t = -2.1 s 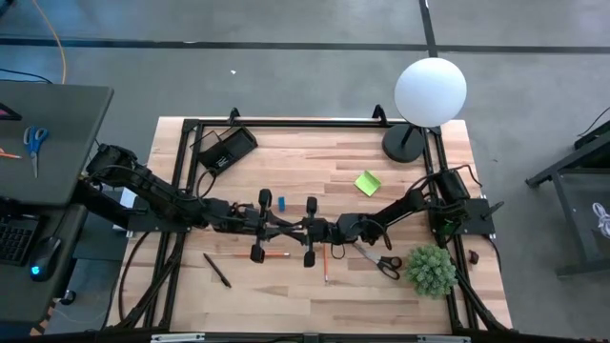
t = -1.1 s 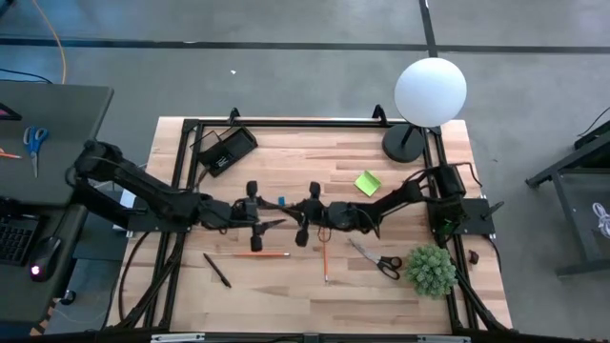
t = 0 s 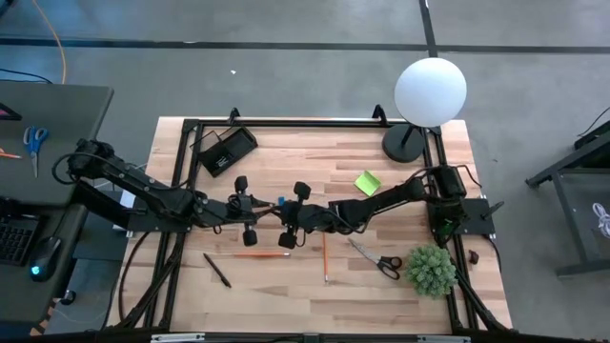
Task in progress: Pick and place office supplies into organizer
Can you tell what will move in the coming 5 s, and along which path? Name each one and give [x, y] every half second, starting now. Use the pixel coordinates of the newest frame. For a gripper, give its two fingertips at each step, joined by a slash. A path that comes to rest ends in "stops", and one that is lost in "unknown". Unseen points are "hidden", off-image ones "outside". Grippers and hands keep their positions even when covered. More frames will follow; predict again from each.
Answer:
orange pencil: [274, 207] [254, 183] [234, 158] [222, 141] [218, 132] [220, 133] [222, 133] [216, 134] hidden hidden hidden
robot's left gripper: [276, 204]/[276, 206] [271, 198]/[271, 198] [242, 154]/[242, 154] [220, 127]/[220, 127] [210, 120]/[211, 120] [211, 123]/[212, 123] [208, 126]/[218, 131] [194, 126]/[201, 128] [210, 121]/[210, 121] [232, 137]/[232, 137] [222, 130]/[222, 130]
robot's right gripper: [271, 212]/[271, 211] [271, 215]/[273, 209] [273, 222]/[277, 208] [284, 227]/[286, 218] stops

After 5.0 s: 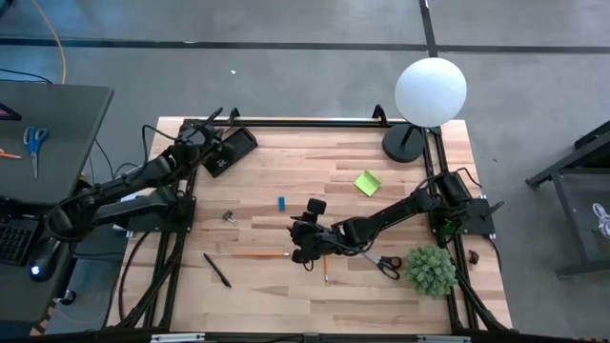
robot's left gripper: [222, 130]/[222, 130] [234, 133]/[234, 133] [250, 171]/[250, 171] [252, 186]/[252, 187] [251, 193]/[251, 194] stops
robot's right gripper: [288, 226]/[291, 218] [289, 225]/[292, 216] [277, 214]/[281, 207] [280, 200]/[285, 195] [280, 201]/[286, 195] [278, 206]/[284, 201] [277, 206]/[283, 201] [279, 209]/[285, 204] [282, 209]/[283, 208] stops

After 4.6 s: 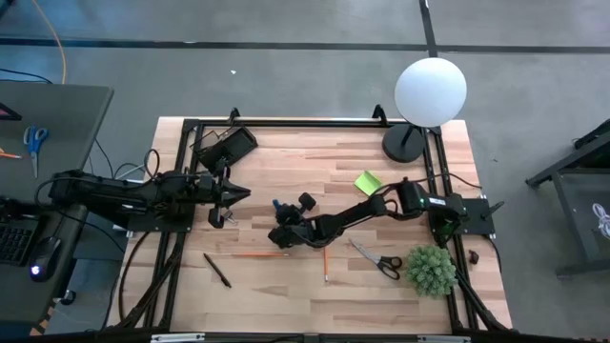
blue eraser: [277, 206] [277, 206] [277, 206] [277, 206] [276, 206] hidden hidden [270, 213] [264, 214] stops
robot's left gripper: [251, 192]/[250, 193] [251, 192]/[251, 194] [251, 192]/[251, 194] [251, 192]/[251, 194] [251, 192]/[251, 194] [252, 193]/[251, 194] [251, 205]/[251, 207] [255, 205]/[253, 215] [262, 204]/[260, 220] [265, 208]/[265, 216] [266, 212]/[266, 213]
robot's right gripper: [281, 210]/[281, 209] [282, 209]/[282, 209] [280, 208]/[285, 203] [275, 208]/[286, 199] [277, 206]/[280, 203] [275, 207]/[277, 204] [276, 204]/[277, 202] [269, 218]/[270, 216] [263, 215]/[265, 212] stops

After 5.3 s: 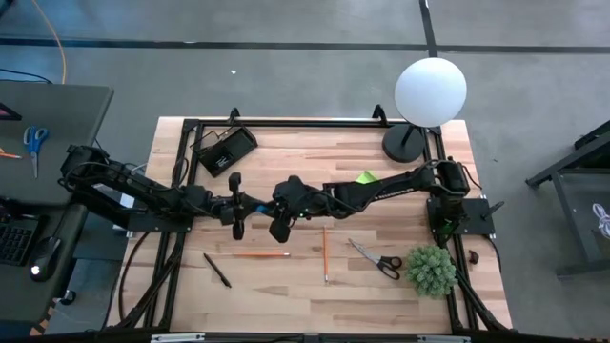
blue eraser: [261, 209] [257, 195] [253, 181] [250, 170] hidden hidden hidden hidden [222, 157] stops
robot's left gripper: [267, 205]/[267, 205] [263, 187]/[263, 187] [247, 166]/[247, 166] [239, 165]/[239, 165] [218, 158]/[218, 158] [209, 155]/[210, 155] [207, 155]/[213, 159] [228, 164]/[232, 169] [258, 211]/[258, 215] [269, 251]/[268, 258] [268, 252]/[268, 257]
robot's right gripper: [263, 212]/[265, 208] [287, 202]/[290, 195] [296, 211]/[299, 205] [316, 207]/[319, 201] [311, 207]/[313, 201] [311, 214]/[313, 208] [312, 216]/[314, 209] [312, 219]/[314, 213] [318, 229]/[319, 223] [318, 238]/[320, 231] [331, 229]/[335, 222]

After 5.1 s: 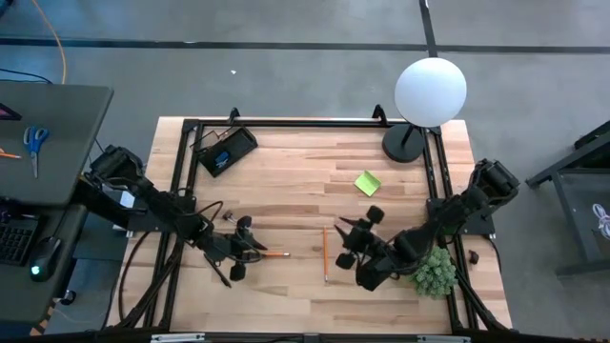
orange pencil: [261, 254] [261, 254] [261, 255] [262, 255] [264, 254] [272, 252] [276, 248] [278, 246] [278, 247] [279, 246] [281, 242]
robot's left gripper: [267, 251]/[266, 255] [265, 255]/[264, 260] [265, 254]/[264, 261] [265, 252]/[264, 255] [267, 253]/[267, 255] [275, 256]/[275, 256] [281, 246]/[281, 247] stops
robot's right gripper: [336, 224]/[340, 218] [334, 235]/[337, 229] [325, 249]/[327, 242] [324, 245]/[326, 238] [325, 244]/[326, 237] [328, 241]/[330, 235] [307, 249]/[308, 241] [300, 248]/[300, 234] [300, 248]/[300, 236] [290, 243]/[290, 241] [280, 234]/[280, 234]

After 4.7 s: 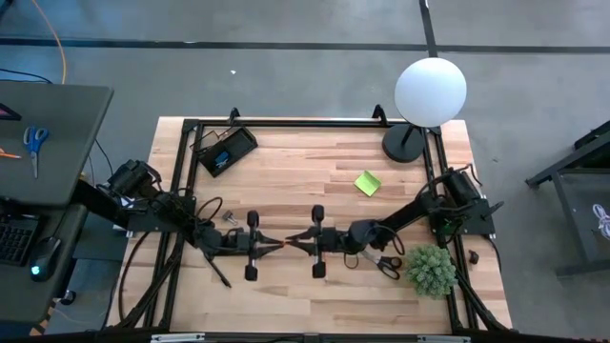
orange pencil: [280, 245] [280, 241] [276, 241] [277, 239] [281, 238] [280, 236] [269, 221] [265, 199] [253, 174] [229, 147] [210, 126]
robot's left gripper: [283, 246]/[283, 247] [283, 243]/[283, 244] [283, 242]/[283, 252] [282, 236]/[283, 248] [286, 240]/[286, 241] [286, 239]/[286, 239] [272, 223]/[272, 223] [267, 203]/[267, 203] [259, 150]/[259, 150] [228, 121]/[228, 121] [212, 120]/[212, 120]
robot's right gripper: [286, 239]/[286, 238] [277, 236]/[277, 236] [272, 242]/[272, 241] [271, 242]/[271, 242] [271, 241]/[271, 240] [272, 241]/[272, 234] [276, 232]/[277, 225] [280, 241]/[281, 233] [285, 242]/[286, 235] stops

